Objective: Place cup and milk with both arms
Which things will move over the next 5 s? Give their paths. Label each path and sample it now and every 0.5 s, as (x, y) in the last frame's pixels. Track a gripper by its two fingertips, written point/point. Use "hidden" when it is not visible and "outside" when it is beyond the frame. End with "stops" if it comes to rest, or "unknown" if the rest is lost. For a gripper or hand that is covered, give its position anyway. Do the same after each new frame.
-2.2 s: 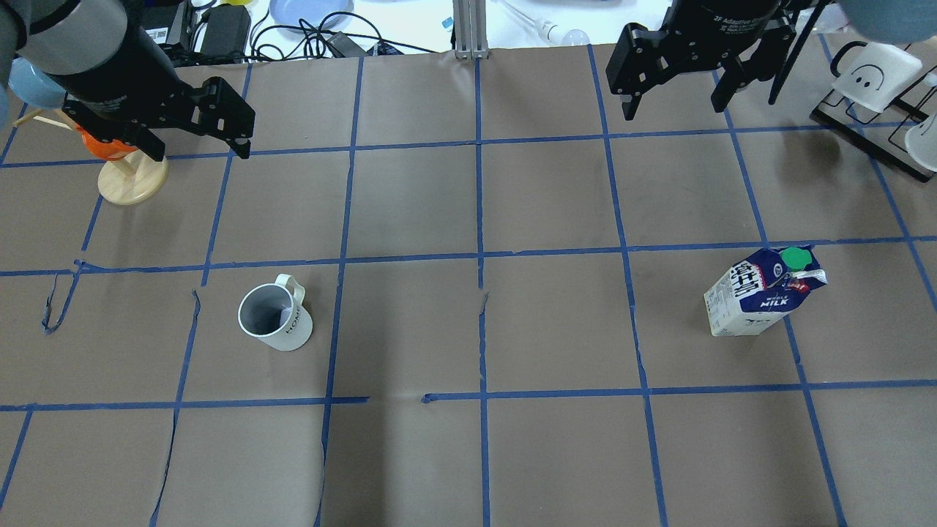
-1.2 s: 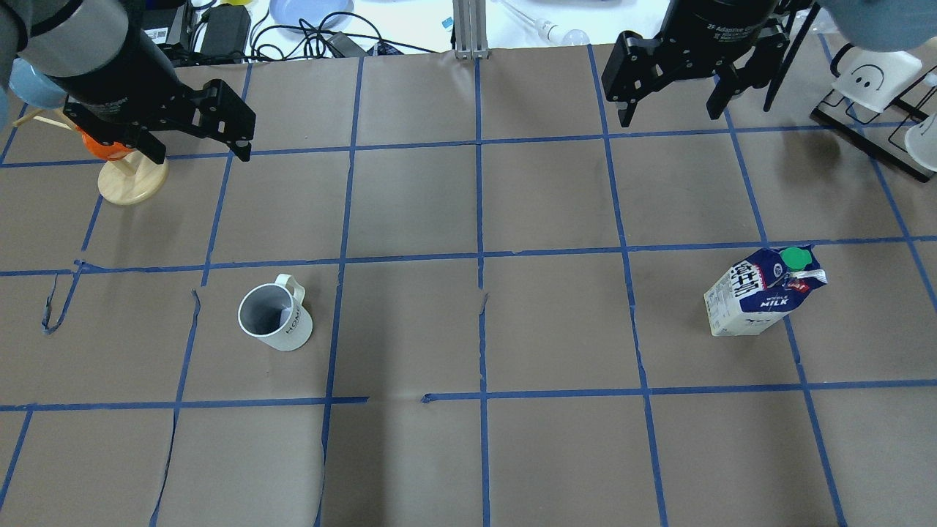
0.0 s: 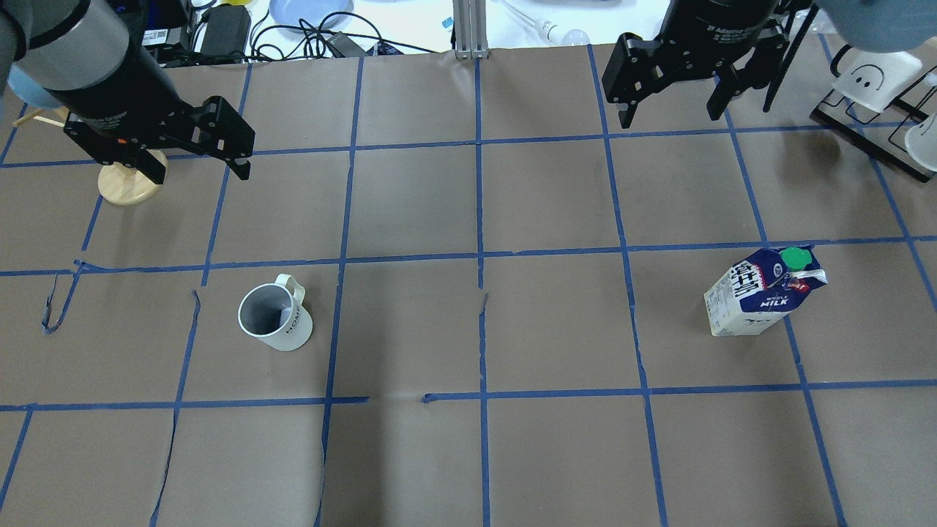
white mug: (275, 315) (275, 315) (275, 315) (275, 315) (275, 315) (300, 292) (326, 269) (371, 260) (452, 278) (465, 285) (470, 290)
robot's left gripper: (166, 178)/(244, 173) (166, 184)/(243, 179) (181, 242)/(245, 239) (194, 296)/(249, 288) (222, 316)/(270, 308) (245, 316)/(261, 313) (267, 288)/(269, 288) (352, 266)/(355, 265) (433, 286)/(435, 285) (450, 300)/(453, 299) (449, 298)/(456, 297)
robot's right gripper: (626, 120)/(707, 114) (626, 123)/(707, 117) (668, 135)/(745, 126) (739, 143)/(814, 135) (740, 138)/(816, 131) (723, 141)/(799, 132) (757, 178)/(831, 166) (765, 216)/(836, 203) (764, 234)/(833, 221) (761, 256)/(827, 243) (759, 271)/(824, 259)

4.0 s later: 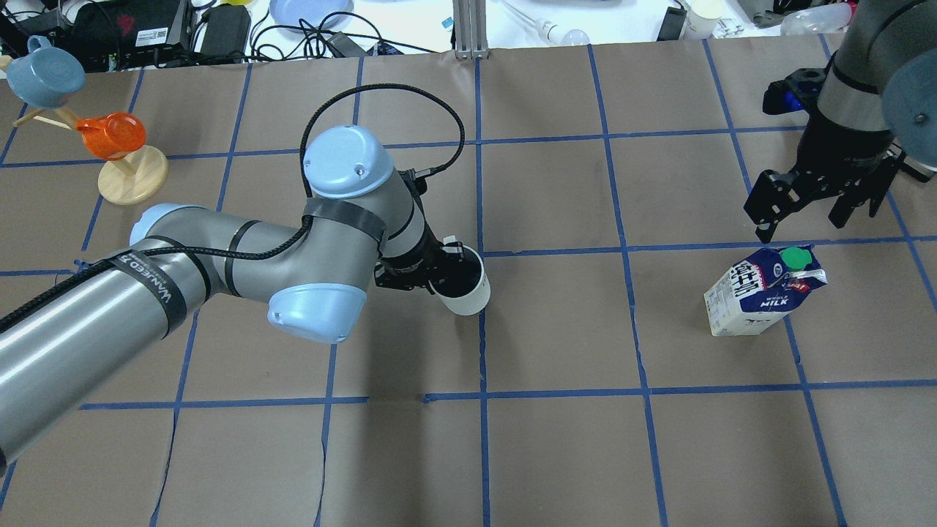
white mug: (460, 280) (465, 285) (471, 291) stops
blue and white milk carton with green cap: (761, 291) (761, 291) (761, 291) (762, 291) (765, 289) (757, 263) (697, 263) (625, 273) (553, 283) (546, 287) (545, 290)
robot's left gripper: (436, 287)/(438, 287) (451, 300)/(453, 300) (447, 295)/(456, 292) (355, 232)/(410, 216) (228, 169)/(296, 161) (156, 133)/(234, 128) (139, 129)/(217, 128) (145, 121)/(223, 121) (151, 124)/(228, 124) stops
robot's right gripper: (763, 237)/(832, 224) (762, 257)/(828, 245) (758, 272)/(823, 261) (757, 279)/(813, 270) (770, 279)/(797, 275) (769, 246)/(795, 243) (693, 236)/(721, 234) (588, 259)/(615, 259) (540, 271)/(566, 273) (535, 276)/(563, 277) (521, 265)/(586, 266)

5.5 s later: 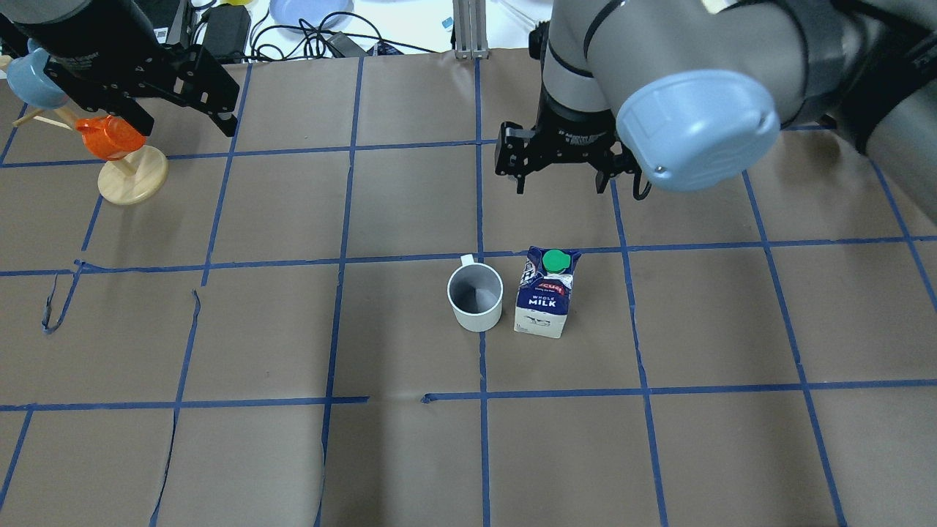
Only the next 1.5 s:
robot's right gripper: (523, 186)/(596, 186) (540, 146)/(621, 145) (603, 108)/(687, 107) (633, 94)/(719, 94)

